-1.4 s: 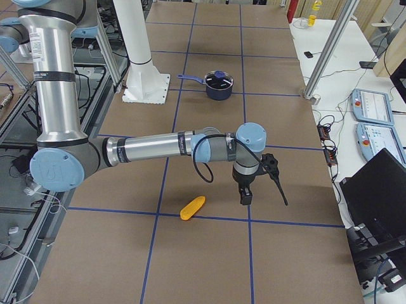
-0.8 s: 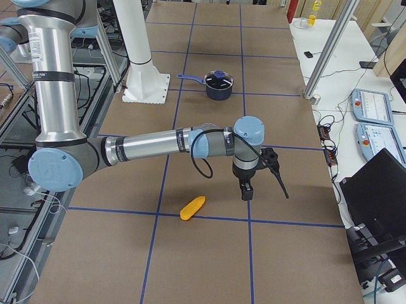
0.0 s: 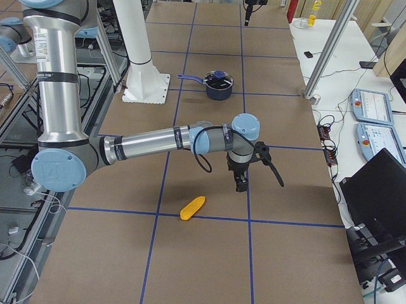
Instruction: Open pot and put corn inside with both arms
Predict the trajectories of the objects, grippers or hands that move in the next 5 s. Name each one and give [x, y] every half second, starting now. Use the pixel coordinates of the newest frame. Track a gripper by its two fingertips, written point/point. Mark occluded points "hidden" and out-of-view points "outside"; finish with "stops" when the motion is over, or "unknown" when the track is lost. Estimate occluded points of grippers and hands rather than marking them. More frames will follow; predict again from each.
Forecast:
glass lid with blue knob: [219, 79] [219, 79] [219, 79] [219, 79] [219, 79] [219, 79] [219, 79] [219, 79] [219, 77] [221, 74] [224, 68]
left gripper: [242, 192]/[239, 187] [232, 199]/[228, 194] [222, 206]/[218, 201] [217, 209]/[212, 204] stops
right gripper: [246, 26]/[247, 23] [242, 39]/[244, 36] [238, 53]/[241, 49] [231, 64]/[234, 60] [219, 72]/[224, 68] [216, 75]/[223, 72] [216, 75]/[222, 73] [217, 76]/[222, 74] [217, 74]/[222, 72] [218, 70]/[223, 68] [222, 65]/[227, 63]

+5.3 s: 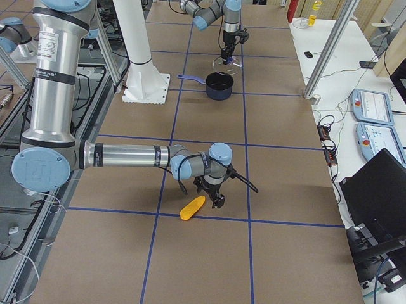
yellow corn cob: [193, 208] [193, 208] [193, 208] [193, 208] [192, 208] [192, 208] [197, 196] [208, 170] [215, 134] [219, 100] [216, 87]
glass lid with blue knob: [226, 65] [232, 53] [237, 41] [240, 35] [240, 35] [240, 35] [239, 35] stops
left gripper: [219, 208]/[213, 203] [216, 212]/[206, 205] [212, 216]/[199, 207] [209, 217]/[194, 208] [206, 215]/[192, 207] [203, 214]/[190, 207] [207, 200]/[194, 194] [217, 174]/[205, 168] [221, 138]/[212, 132] [223, 103]/[217, 97] [219, 90]/[215, 84]
right gripper: [225, 62]/[229, 60] [230, 50]/[234, 48] [235, 38]/[239, 37] [238, 32]/[242, 31] [238, 32]/[242, 31] [238, 32]/[242, 31] [237, 32]/[241, 31] stops

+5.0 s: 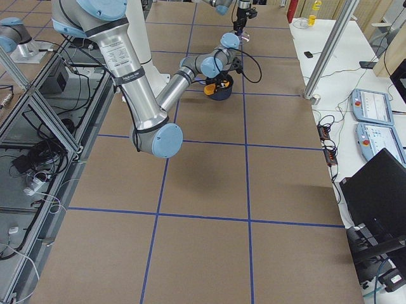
yellow corn cob: [216, 87] [213, 85] [210, 83] [207, 81] [212, 80] [217, 78] [221, 77] [220, 82] [219, 85] [219, 85] hidden
glass lid with blue knob: [237, 38] [236, 39] [234, 40] [233, 40] [232, 42] [231, 44] [231, 45] [231, 45] [231, 45] hidden hidden
left gripper: [219, 90]/[215, 84] [216, 88]/[212, 82] [212, 87]/[209, 80] [209, 85]/[206, 79] [214, 83]/[211, 77] [219, 81]/[216, 75] [223, 80]/[221, 74] [225, 80]/[223, 73] [229, 87]/[227, 80] [242, 110]/[241, 104] [259, 128]/[260, 122]
right gripper: [235, 35]/[240, 34] [234, 36]/[239, 34] [233, 36]/[237, 35] [232, 37]/[236, 36] [232, 38]/[236, 37] [231, 39]/[236, 37] [231, 38]/[236, 36] [234, 32]/[239, 30] [238, 24]/[243, 22] [241, 16]/[247, 13] outside

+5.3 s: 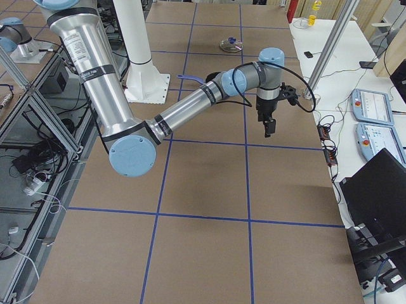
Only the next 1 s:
left gripper: [268, 137]/[270, 132] [254, 181]/[255, 176] [239, 225]/[240, 220]

